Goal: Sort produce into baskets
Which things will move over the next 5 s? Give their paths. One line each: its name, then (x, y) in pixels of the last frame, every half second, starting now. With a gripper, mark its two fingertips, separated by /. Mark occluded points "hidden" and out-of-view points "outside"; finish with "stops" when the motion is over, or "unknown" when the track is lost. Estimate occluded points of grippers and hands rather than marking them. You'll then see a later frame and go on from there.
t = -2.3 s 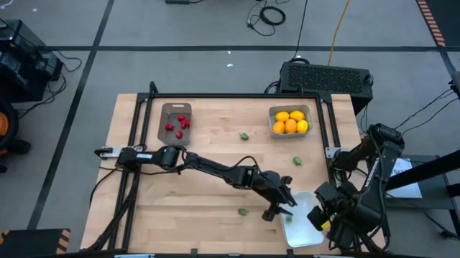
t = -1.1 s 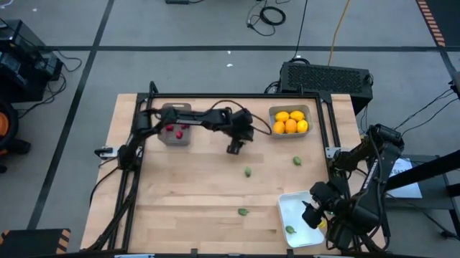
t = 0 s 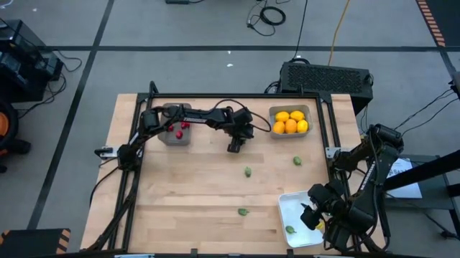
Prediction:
small green vegetable: hidden hidden (269, 200) (285, 209) (291, 213) (297, 220) (300, 224) stops
robot's left gripper: (245, 136)/(243, 142) (251, 144)/(250, 148) (274, 198)/(271, 203) (292, 208)/(289, 213) (297, 214)/(295, 219) (299, 206)/(294, 218) (279, 194)/(275, 205) (260, 201)/(255, 211) (247, 208)/(244, 218) (245, 206)/(243, 216) (244, 206)/(243, 214)
robot's right gripper: (303, 203)/(313, 191) (303, 203)/(313, 191) (303, 203)/(314, 191) (302, 203)/(313, 192) (302, 203)/(313, 191) (309, 205)/(320, 193) (308, 218)/(315, 209) (305, 228)/(305, 227) (301, 228)/(301, 228) stops

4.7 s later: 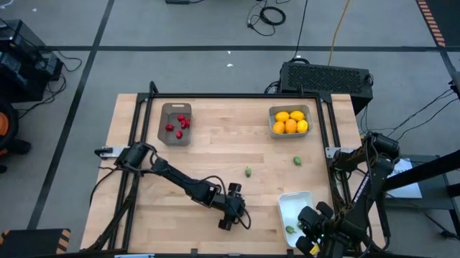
small green vegetable: hidden hidden hidden hidden (287, 214) (292, 202) (291, 202) (283, 204) stops
robot's left gripper: (245, 205)/(242, 215) (244, 207)/(243, 213) (254, 211)/(253, 216) (268, 214)/(266, 219) (287, 213)/(285, 217) (294, 201)/(293, 206) (294, 199)/(292, 207) (284, 189)/(282, 199) (264, 170)/(263, 178) (256, 159)/(258, 167) (249, 155)/(253, 162)
robot's right gripper: (301, 227)/(301, 227) (301, 227)/(301, 227) (301, 227)/(301, 227) (301, 225)/(301, 224) (303, 221)/(303, 221) (305, 219)/(305, 219) stops

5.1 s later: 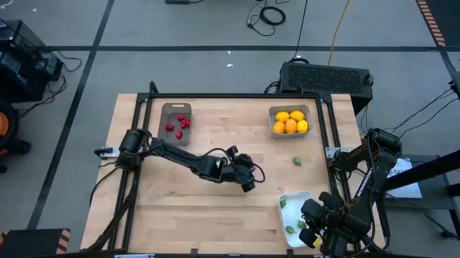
small green vegetable: hidden hidden hidden hidden hidden hidden hidden hidden (273, 213) (282, 214) (292, 215)
robot's left gripper: (252, 159)/(256, 166) (252, 160)/(258, 171) (247, 159)/(255, 170) (246, 164)/(254, 175) (244, 171)/(251, 182) (244, 171)/(251, 182) (246, 173)/(250, 180) (259, 188)/(260, 193) (273, 210)/(273, 216) (291, 215)/(290, 222) (293, 214)/(292, 220)

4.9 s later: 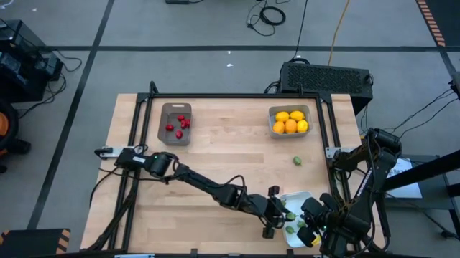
small green vegetable: (290, 216) (299, 214) (304, 209) stops
robot's left gripper: (293, 214)/(292, 220) (293, 207)/(292, 219) (282, 191)/(280, 204) (235, 158)/(234, 171) (217, 157)/(217, 170) (208, 146)/(209, 159) (209, 150)/(208, 162) (209, 149)/(207, 161) (207, 142)/(205, 155) (209, 142)/(208, 156) (210, 138)/(211, 150)
robot's right gripper: (302, 216)/(302, 216) (303, 213)/(303, 213) (303, 213)/(303, 213) (304, 184)/(304, 183) (294, 162)/(302, 154) (293, 160)/(304, 152) (291, 162)/(302, 155) (292, 163)/(302, 157) (294, 160)/(298, 158) (270, 162)/(273, 160) (271, 199)/(273, 198)

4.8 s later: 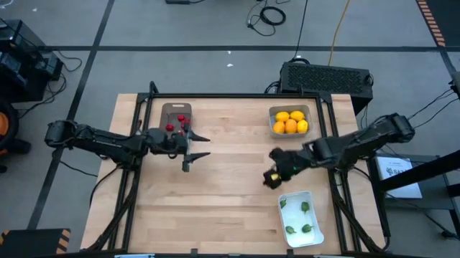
robot's left gripper: (211, 141)/(211, 154) (209, 136)/(210, 148) (210, 137)/(210, 148) (210, 140)/(209, 153) (210, 135)/(210, 145) (208, 131)/(209, 139) (209, 131)/(210, 141) (208, 126)/(209, 136) (190, 116)/(193, 124) (182, 124)/(185, 132) (180, 128)/(183, 136)
robot's right gripper: (264, 181)/(266, 180) (281, 217)/(285, 217) (296, 215)/(304, 213) (295, 203)/(304, 199) (292, 175)/(296, 168) (298, 175)/(300, 169) (290, 164)/(290, 164) (273, 156)/(273, 156) (272, 141)/(272, 141) (283, 134)/(283, 134) (291, 136)/(291, 136)

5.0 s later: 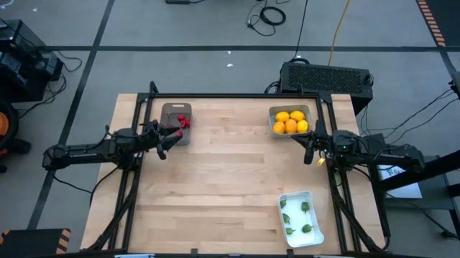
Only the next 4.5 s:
robot's left gripper: (180, 128)/(183, 136) (181, 129)/(183, 137) (183, 133)/(184, 141) (184, 136)/(185, 146) stops
robot's right gripper: (291, 136)/(291, 136) (287, 144)/(287, 144) (286, 149)/(286, 149) stops

